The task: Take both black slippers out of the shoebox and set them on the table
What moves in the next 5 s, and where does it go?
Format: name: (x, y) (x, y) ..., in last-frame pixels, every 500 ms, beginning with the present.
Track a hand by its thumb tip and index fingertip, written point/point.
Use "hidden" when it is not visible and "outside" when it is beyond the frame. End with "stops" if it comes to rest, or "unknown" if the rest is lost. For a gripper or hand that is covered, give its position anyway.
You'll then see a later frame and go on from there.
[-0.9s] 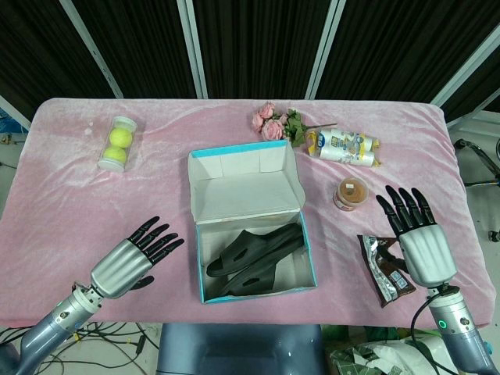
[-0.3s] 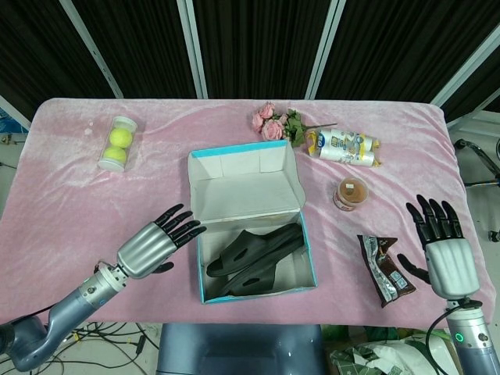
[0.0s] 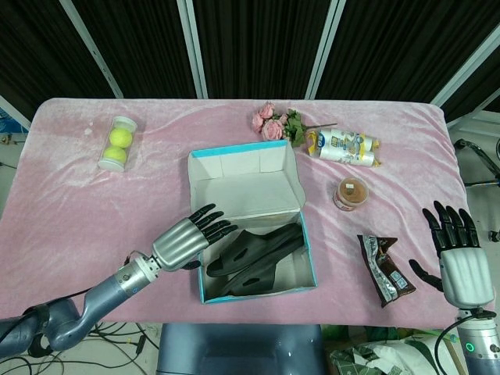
black slipper: (252, 248) (255, 248) (269, 245) (271, 242) (266, 235) (261, 231) (214, 214) (127, 203) (123, 216) (137, 225) (137, 225)
black slipper: (259, 272) (262, 271) (277, 268) (284, 267) stops
open blue and white shoebox: (250, 222) (252, 221) (262, 220) stops
left robot hand: (199, 263)/(237, 227) (224, 258)/(263, 229) (245, 250)/(275, 229) (251, 244)/(282, 223) (248, 235)/(281, 213) (240, 229)/(278, 206) (196, 219)/(225, 187) (123, 205)/(135, 173) (127, 220)/(134, 183) (120, 239)/(123, 186) (102, 253)/(98, 197)
right robot hand: (410, 261)/(423, 209) (420, 263)/(437, 211) (426, 266)/(445, 214) (427, 267)/(447, 216) (426, 267)/(446, 216) (424, 265)/(445, 213) (422, 260)/(442, 209) (411, 256)/(426, 205) (402, 255)/(414, 205) (363, 250)/(356, 198) (321, 253)/(294, 217)

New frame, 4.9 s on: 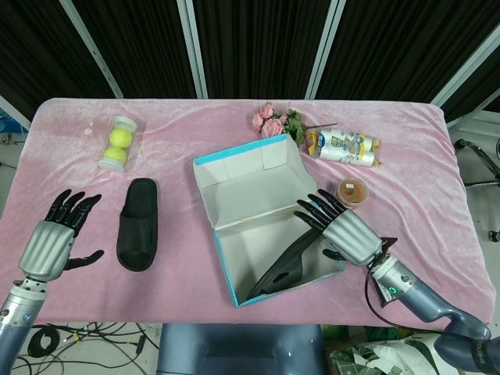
black slipper: (285, 266) (286, 267) (286, 268) (284, 269) (277, 266) (278, 250) (317, 214) (371, 191) (383, 184) (365, 178) (358, 188)
small plastic tub with brown contents: (351, 194) (351, 194) (351, 194) (351, 194) (351, 194) (351, 194) hidden (351, 194) (349, 190) (342, 183) hidden
left robot hand: (102, 252)/(100, 196) (98, 253)/(92, 199) (94, 255)/(85, 201) (89, 256)/(80, 204) (87, 257)/(77, 205) (90, 256)/(81, 204) (92, 257)/(84, 205) (93, 260)/(84, 208) (91, 264)/(82, 212) (86, 267)/(76, 216) (86, 268)/(76, 217)
right robot hand: (323, 252)/(295, 213) (312, 257)/(291, 233) (303, 261)/(286, 247) (296, 260)/(279, 248) (290, 253)/(272, 242) (299, 241)/(283, 222) (344, 212)/(336, 184) (398, 193)/(396, 169) (408, 190)/(407, 173) (384, 190)/(383, 171) (374, 193)/(366, 169)

